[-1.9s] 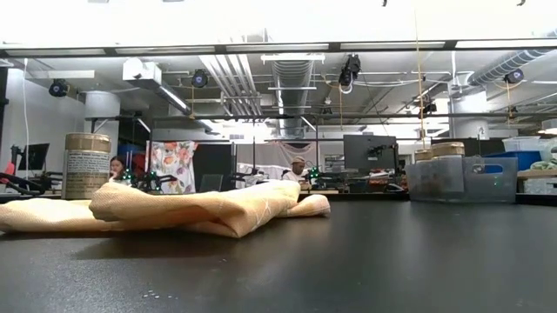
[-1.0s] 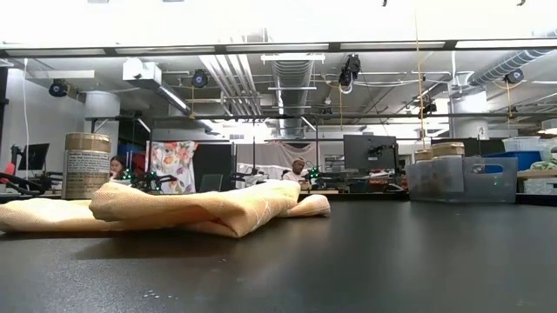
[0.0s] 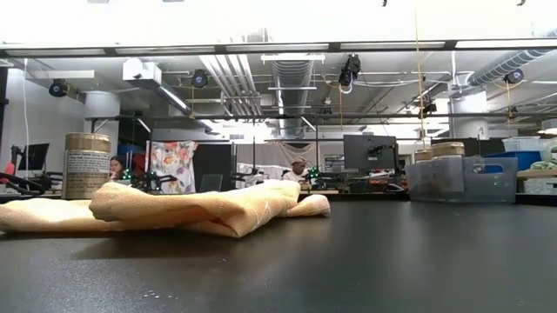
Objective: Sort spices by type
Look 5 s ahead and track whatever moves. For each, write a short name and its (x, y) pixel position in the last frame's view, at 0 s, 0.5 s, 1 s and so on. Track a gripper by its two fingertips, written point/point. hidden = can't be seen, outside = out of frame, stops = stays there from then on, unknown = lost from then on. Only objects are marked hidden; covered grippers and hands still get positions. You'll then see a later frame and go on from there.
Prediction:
left gripper: outside outside outside outside (137, 51)/(144, 51) (85, 79)/(98, 84) (80, 93)/(93, 97) (90, 94)/(102, 95) (95, 93)/(108, 94) (100, 90)/(115, 93) (104, 92)/(117, 94)
right gripper: outside outside outside (487, 27)/(483, 25) (405, 39)/(399, 37) (367, 45)/(364, 41) (354, 77)/(350, 70) stops

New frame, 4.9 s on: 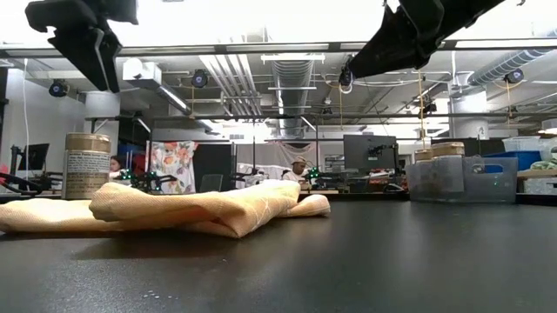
left gripper: (104, 90)/(117, 93) (106, 98)/(117, 98) (107, 104)/(116, 102) (98, 106)/(109, 104) (84, 102)/(100, 103) (74, 108)/(94, 109) (75, 120)/(98, 120) (80, 128)/(101, 125) (85, 135)/(103, 131) (86, 141)/(102, 137) (87, 148)/(101, 143)

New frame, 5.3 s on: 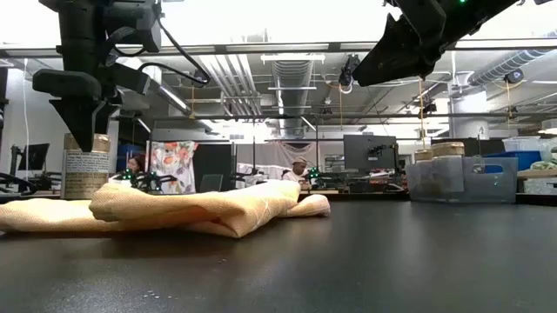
gold-lidded labeled spice jar: (86, 172) (99, 159) (157, 109) (218, 90) (259, 79) (279, 62) (312, 48) (376, 19) (368, 10) (368, 9) (363, 16)
left gripper: (87, 152)/(100, 146) (98, 137)/(111, 131) (148, 82)/(147, 81) (206, 61)/(196, 60) (255, 44)/(241, 48) (272, 25)/(258, 30) (270, 9)/(261, 3) (230, 8)/(222, 3) (318, 1)/(304, 0) (370, 3)/(353, 14) (379, 8)/(362, 19)
right gripper: (360, 85)/(352, 76) (360, 85)/(352, 76) (341, 74)/(335, 64) (298, 59)/(292, 48) (260, 67)/(278, 59) (257, 83)/(272, 74) (290, 70)/(302, 63) (345, 23)/(352, 30) (336, 13)/(345, 22) (335, 10)/(344, 20) (332, 10)/(345, 19)

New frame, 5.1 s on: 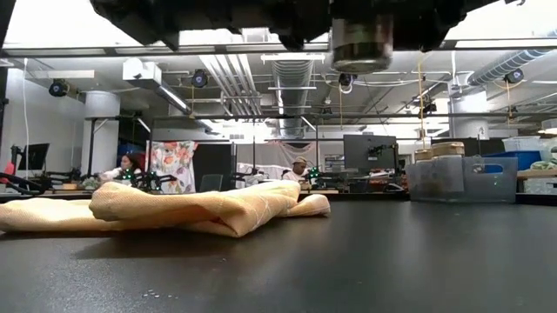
gold-lidded labeled spice jar: (362, 17) (308, 52) (310, 47) (312, 42) (315, 35) (320, 33) (354, 47) (409, 70) (442, 88) (463, 113) (474, 132)
left gripper: (379, 9)/(362, 19) (332, 45)/(320, 47) (335, 40)/(322, 43) (337, 36)/(325, 38) (341, 26)/(328, 30) (338, 27)/(325, 33) (322, 33)/(306, 39) (298, 37)/(280, 44) (299, 22)/(279, 33) stops
right gripper: (331, 10)/(345, 19) (374, 0)/(378, 3) (346, 0)/(350, 7) (318, 0)/(322, 12) (317, 0)/(322, 10) (320, 0)/(325, 8) (350, 20)/(363, 24) (396, 53)/(424, 52) (426, 78)/(460, 74) (443, 104)/(474, 92) (453, 123)/(483, 112)

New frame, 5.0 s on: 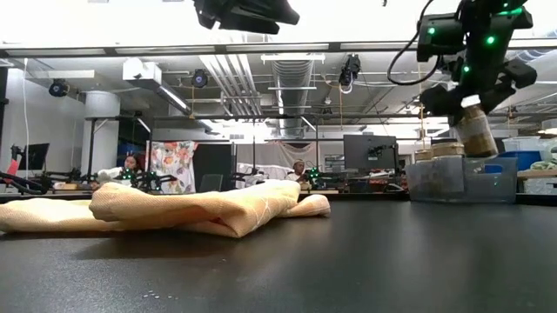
gold-lidded labeled spice jar: (474, 132) (471, 141) (472, 152) (473, 162) (470, 172) (466, 182) stops
left gripper: (298, 20)/(278, 30) (283, 3)/(265, 5) outside outside outside outside outside outside outside outside outside
right gripper: (453, 123)/(483, 112) (450, 131)/(481, 121) (452, 140)/(481, 132) (453, 143)/(481, 138) (443, 135)/(465, 131) (430, 124)/(444, 122) (436, 124)/(443, 122) (435, 131)/(448, 128) (435, 138)/(452, 135) (435, 146)/(455, 142) (436, 153)/(458, 149)

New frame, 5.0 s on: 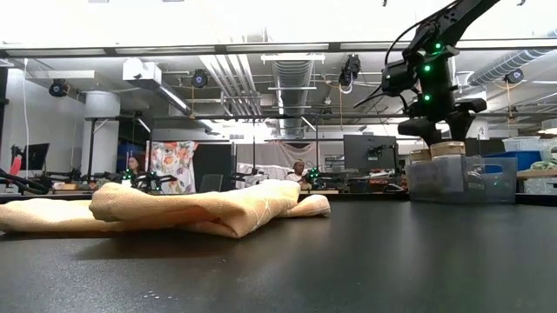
gold-lidded jar with white label: (448, 171) (456, 171) (460, 170) (460, 170) (460, 170) (460, 170) (458, 170) (461, 170) stops
right gripper: (436, 153)/(458, 149) (439, 153)/(458, 147) (440, 159)/(459, 152) (441, 170)/(460, 163) (442, 180)/(461, 174) (445, 178)/(464, 172) (441, 178)/(462, 173) (445, 173)/(464, 168) (448, 169)/(466, 163) stops

